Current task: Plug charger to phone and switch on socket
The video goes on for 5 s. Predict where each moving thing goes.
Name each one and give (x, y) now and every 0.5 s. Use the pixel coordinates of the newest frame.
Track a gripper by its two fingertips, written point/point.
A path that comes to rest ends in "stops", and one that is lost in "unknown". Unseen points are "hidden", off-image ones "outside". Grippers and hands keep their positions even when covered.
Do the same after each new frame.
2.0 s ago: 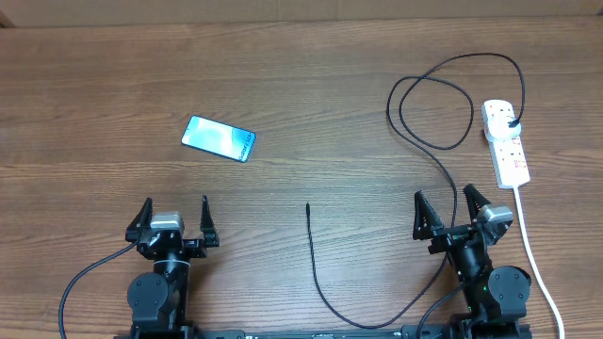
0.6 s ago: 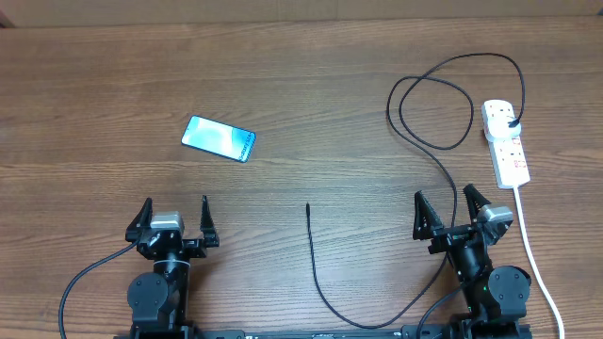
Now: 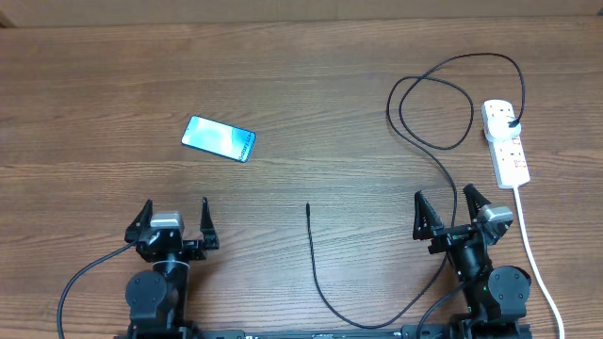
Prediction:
robot's left gripper: (152, 203)/(203, 201) (134, 180)/(190, 174) (136, 147)/(190, 137) (161, 162)/(209, 152) (167, 158)/(211, 136) (172, 155)/(213, 126) (175, 172)/(210, 135) (189, 152)/(216, 111) (201, 153)/(224, 113) (204, 144)/(226, 106) (203, 148)/(224, 113)

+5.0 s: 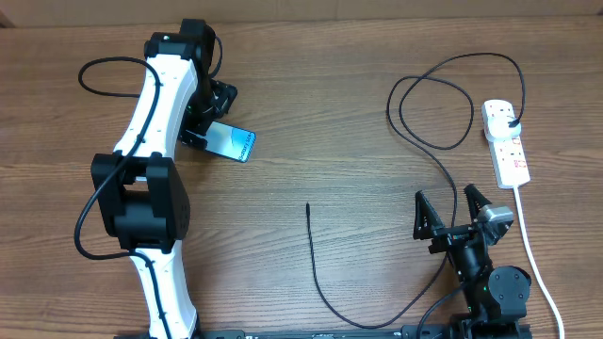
robot's left gripper: (203, 148)/(224, 113) (201, 149)/(222, 113) (205, 153)/(225, 118) (212, 156)/(232, 123) (203, 157)/(223, 124) (205, 158)/(224, 124) stops

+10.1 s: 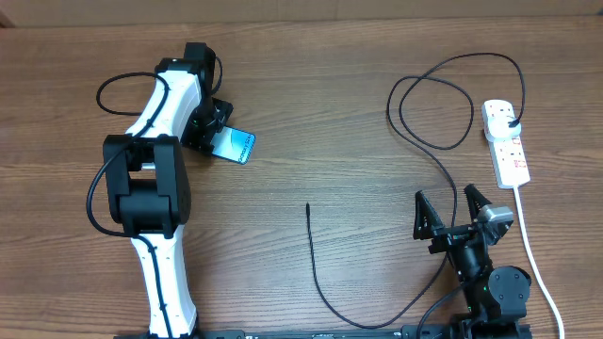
blue-screen smartphone: (219, 140) (219, 140) (219, 140) (219, 140) (222, 139) (233, 131) (253, 124) (274, 119) (285, 112) (288, 107) (289, 107)
robot's left gripper: (208, 153)/(220, 127) (208, 153)/(220, 127) (208, 153)/(220, 128) (209, 153)/(221, 128) (213, 151)/(225, 126) (218, 140)/(230, 112) (248, 137)/(259, 107) (269, 132)/(278, 100) (280, 126)/(286, 91) (285, 120)/(290, 84) (287, 119)/(290, 82)

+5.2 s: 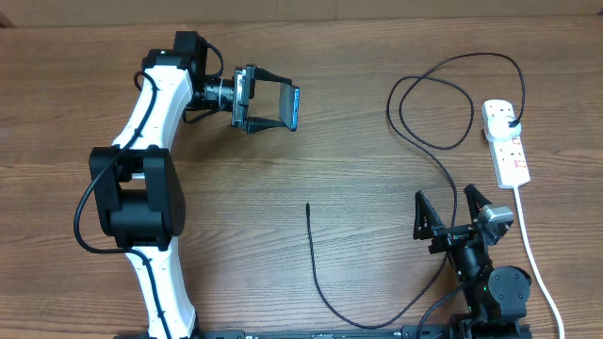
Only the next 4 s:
blue-screen smartphone: (289, 106) (289, 106) (289, 106) (289, 106) (287, 110) (277, 125) (268, 141) (263, 147) (263, 148)
robot's left gripper: (287, 119)/(290, 82) (287, 119)/(290, 82) (287, 119)/(290, 82) (287, 119)/(290, 82) (287, 119)/(290, 82) (280, 131)/(288, 97) (259, 154)/(273, 124) (252, 161)/(269, 132) (253, 161)/(270, 133)

